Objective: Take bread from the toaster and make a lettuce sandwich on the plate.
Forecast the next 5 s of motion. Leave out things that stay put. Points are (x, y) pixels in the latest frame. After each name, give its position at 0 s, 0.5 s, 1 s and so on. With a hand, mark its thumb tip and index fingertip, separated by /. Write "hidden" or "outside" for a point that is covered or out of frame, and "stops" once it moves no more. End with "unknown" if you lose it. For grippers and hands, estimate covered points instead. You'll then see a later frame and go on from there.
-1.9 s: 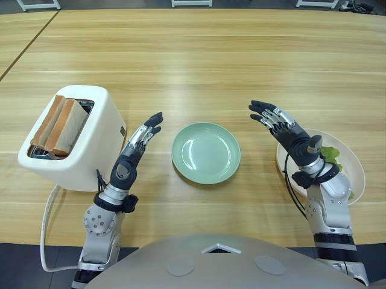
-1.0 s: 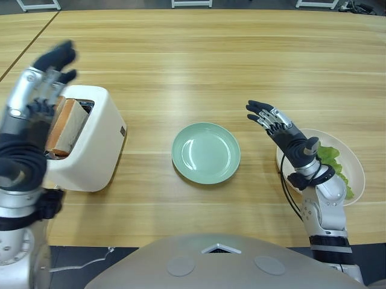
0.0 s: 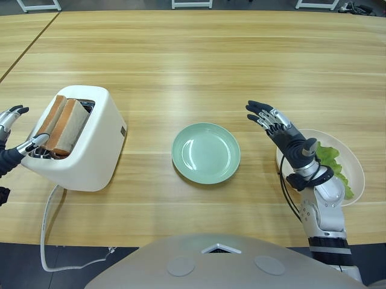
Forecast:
left robot hand: (49, 135)/(22, 107) (51, 136)/(27, 110) (47, 133)/(31, 113) (44, 131)/(35, 117) (40, 128)/(39, 120) (45, 129)/(40, 120) (47, 128)/(30, 107) (52, 130)/(24, 94) (60, 133)/(35, 105) (55, 132)/(38, 110) (50, 131)/(41, 115)
right robot hand: (314, 140)/(249, 102) (314, 140)/(249, 102) (313, 141)/(247, 103) (311, 143)/(246, 103) (309, 144)/(245, 104) (309, 144)/(245, 105) (309, 145)/(245, 105) (310, 145)/(245, 105) stops

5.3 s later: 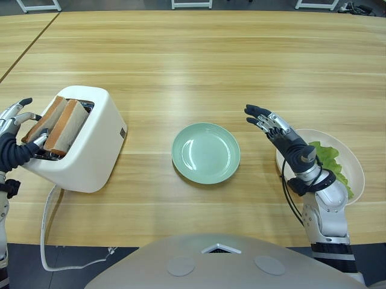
slice of bread: (48, 123) (101, 108) (153, 94) (204, 130) (211, 150) stops
lettuce leaf: (325, 167) (325, 167) (325, 167) (325, 167) (325, 167) (325, 168) (331, 169) (324, 157) (277, 135) (232, 125) (223, 134)
left robot hand: (47, 131)/(42, 119) (96, 114)/(95, 100) (146, 97)/(147, 81) (200, 136)/(206, 125) (212, 175)/(214, 146) (206, 177)/(200, 132) (200, 169)/(189, 123) (198, 168)/(187, 123) (195, 165)/(184, 119) (182, 157)/(166, 108) (155, 148)/(131, 89)
right robot hand: (312, 148)/(247, 106) (309, 142)/(250, 99) (307, 135)/(253, 92) (305, 139)/(269, 98) (308, 157)/(297, 122) (306, 169)/(310, 141) (311, 164)/(311, 149) (309, 150)/(305, 140) (267, 137)/(261, 126) (232, 135)/(223, 118) (239, 144)/(227, 115)

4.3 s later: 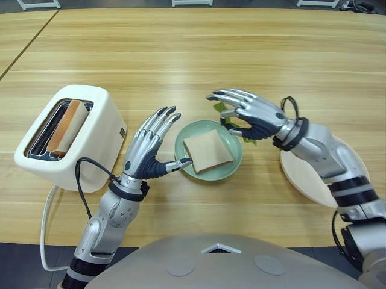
slice of bread: (68, 128) (68, 128) (68, 128) (67, 128) (66, 126) (55, 116) (100, 119) (159, 125) (206, 132) (205, 136) (205, 140)
lettuce leaf: (235, 122) (226, 130) (218, 139) (210, 145) (210, 145) (210, 145) (211, 146) (213, 148) stops
left robot hand: (192, 161)/(180, 115) (166, 152)/(145, 96) (139, 142)/(110, 78) (110, 136)/(77, 71) (70, 141)/(54, 116) (47, 115)/(30, 99) (95, 118)/(84, 102) (161, 130)/(157, 114) (213, 143)/(215, 124) (212, 160)/(211, 123) (204, 180)/(202, 137)
right robot hand: (230, 131)/(222, 119) (236, 140)/(226, 116) (242, 149)/(229, 114) (246, 157)/(231, 113) (242, 160)/(227, 117) (241, 161)/(227, 118) (242, 156)/(229, 113) (243, 150)/(231, 107) (245, 147)/(232, 106) (247, 159)/(231, 120) (246, 176)/(230, 145)

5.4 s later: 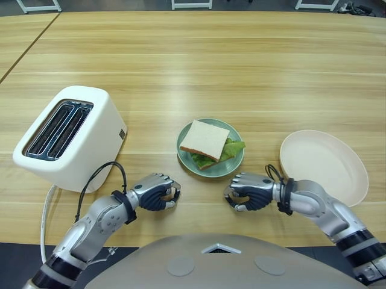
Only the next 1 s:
slice of bread: (210, 148) (205, 124) (202, 115)
slice of bread: (205, 140) (200, 117) (198, 108)
lettuce leaf: (215, 149) (209, 125) (206, 116)
green plate: (211, 148) (205, 123) (203, 114)
left robot hand: (174, 203)/(176, 197) (182, 163)/(183, 158) (174, 161)/(181, 130)
right robot hand: (236, 208)/(229, 200) (219, 169)/(216, 163) (238, 156)/(220, 131)

